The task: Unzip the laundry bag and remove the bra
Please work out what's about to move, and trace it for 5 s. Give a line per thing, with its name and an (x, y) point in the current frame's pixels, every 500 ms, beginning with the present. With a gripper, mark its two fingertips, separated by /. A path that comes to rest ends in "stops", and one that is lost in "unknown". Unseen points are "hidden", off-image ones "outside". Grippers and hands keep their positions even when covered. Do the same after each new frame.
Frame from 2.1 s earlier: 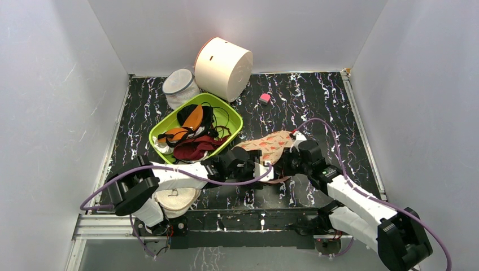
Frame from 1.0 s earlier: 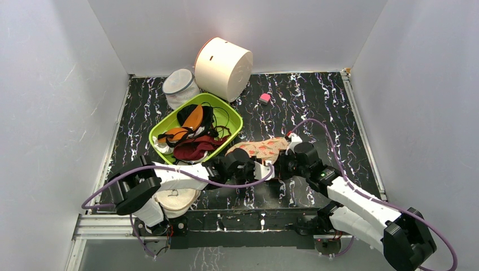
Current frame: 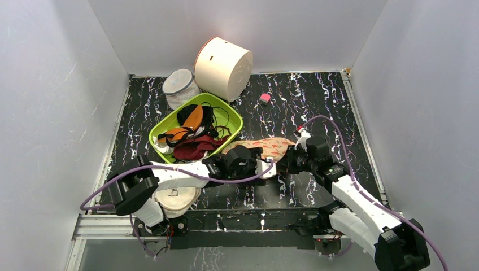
robot's left gripper: (260, 157)/(261, 176) (265, 165)/(266, 176) (264, 165)/(264, 165) (263, 166)/(263, 166) (262, 157)/(263, 180) (274, 161)/(275, 183) (287, 171)/(288, 184) (288, 172)/(289, 192) (280, 157)/(283, 173) (280, 169)/(280, 181) (271, 176)/(271, 177)
robot's right gripper: (274, 166)/(274, 166) (267, 176)/(267, 176) (273, 171)/(273, 171) (293, 173)/(293, 173) (301, 165)/(301, 165) (288, 173)/(288, 173) (286, 174)/(286, 174) (285, 174)/(285, 174) (285, 174)/(285, 174) stops

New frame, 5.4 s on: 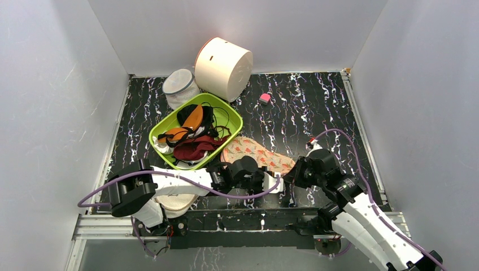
peach floral mesh laundry bag: (256, 157) (253, 156) (250, 156) (250, 157) (250, 159) (247, 159) stops
robot's left gripper: (270, 176)/(270, 176) (265, 170)/(265, 170) (262, 165)/(262, 165) (260, 163)/(260, 167) (267, 163)/(265, 187) (291, 172)/(288, 195) (283, 167)/(284, 185) (280, 163)/(282, 177) (277, 170)/(277, 173) (272, 167)/(272, 168) (270, 168)/(270, 168)
robot's right gripper: (283, 179)/(283, 179) (285, 180)/(285, 180) (291, 173)/(291, 173) (288, 168)/(288, 168) (286, 174)/(286, 174) (283, 175)/(283, 175) (283, 175)/(283, 175) (283, 173)/(283, 173) (283, 172)/(283, 172) (280, 170)/(280, 170) (276, 164)/(276, 164)

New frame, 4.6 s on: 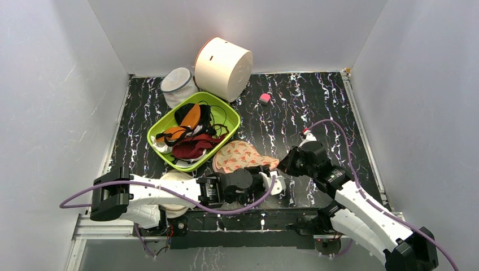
peach floral mesh laundry bag: (242, 159) (244, 160) (248, 160) (252, 161) (253, 165) (254, 167) (254, 167) (256, 166) (264, 161) (266, 157) (266, 157)
robot's left gripper: (271, 167)/(271, 168) (268, 168)/(268, 168) (274, 168)/(275, 168) (274, 165)/(282, 188) (230, 104)/(249, 121) (179, 100)/(203, 106) (163, 97)/(190, 100) (163, 97)/(190, 100) (167, 98)/(193, 102) stops
robot's right gripper: (277, 166)/(277, 166) (272, 164)/(272, 164) (282, 145)/(299, 148) (305, 134)/(325, 139) (277, 148)/(295, 148) (249, 166)/(264, 160) (229, 177)/(244, 165) (238, 172)/(244, 168) (248, 158)/(256, 155) (247, 157)/(254, 154) (249, 158)/(252, 157)

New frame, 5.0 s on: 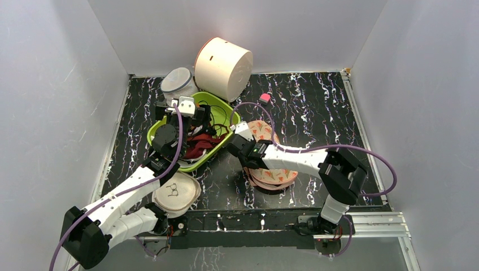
peach floral mesh laundry bag: (266, 157) (266, 157) (265, 157) (268, 153) (277, 151) (278, 151) (278, 151) (282, 151) (289, 151) stops
black bra: hidden hidden hidden (263, 158) (263, 158) (263, 158) (263, 158) (266, 157) (272, 155) stops
robot's left gripper: (167, 99)/(193, 103) (167, 99)/(193, 103) (169, 99)/(194, 104) (169, 99)/(195, 103) (169, 99)/(194, 103) (170, 99)/(195, 104) (171, 100)/(196, 104) (171, 99)/(196, 103) (176, 100)/(201, 105) (188, 102)/(212, 109) (231, 132)/(248, 138)
robot's right gripper: (247, 158)/(253, 156) (249, 157)/(250, 157) (253, 146)/(253, 146) (278, 134)/(278, 134) (299, 133)/(306, 134) (282, 127)/(300, 130) (277, 129)/(293, 135) (295, 132)/(310, 141) (302, 131)/(317, 140) (272, 141)/(289, 142) (276, 143)/(295, 142)

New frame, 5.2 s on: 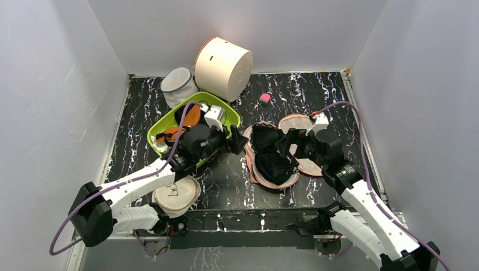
black bra: (272, 155) (272, 155) (272, 155) (272, 155) (265, 150) (250, 137) (214, 105) (202, 115) (205, 128) stops
robot's left gripper: (232, 134)/(248, 139) (249, 164)/(262, 162) (252, 160)/(262, 158) (256, 162)/(261, 162) (261, 160)/(261, 160) (261, 143)/(261, 143) (235, 113)/(235, 113) (197, 83)/(197, 83) (199, 122)/(199, 122) (190, 141)/(190, 141) (185, 140)/(188, 140)
robot's right gripper: (276, 143)/(295, 142) (283, 143)/(303, 144) stops

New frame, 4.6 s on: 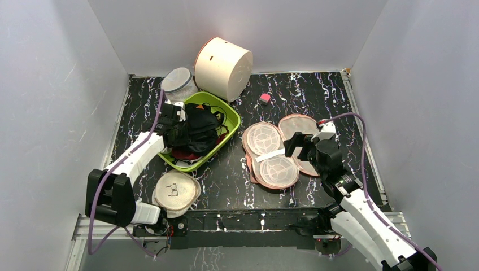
peach floral mesh laundry bag: (290, 151) (290, 151) (290, 151) (290, 151) (290, 151) (288, 151) (289, 150) (283, 148) (274, 149) (267, 156) (267, 157)
robot's left gripper: (187, 141)/(188, 141) (174, 126)/(190, 126) (188, 96)/(203, 100) (193, 102)/(208, 108) (192, 102)/(208, 107) (193, 102)/(208, 108) (193, 102)/(208, 108) (192, 102)/(207, 108) (191, 103)/(207, 109) (192, 105)/(208, 111) (193, 106)/(209, 112)
robot's right gripper: (285, 141)/(305, 142) (283, 143)/(303, 144) (282, 146)/(302, 148) (322, 143)/(335, 156) (331, 144)/(343, 155) (331, 145)/(336, 149) (337, 144)/(337, 144) (317, 128)/(317, 128) (272, 144)/(272, 144) (260, 180)/(260, 180) (255, 159)/(270, 156)

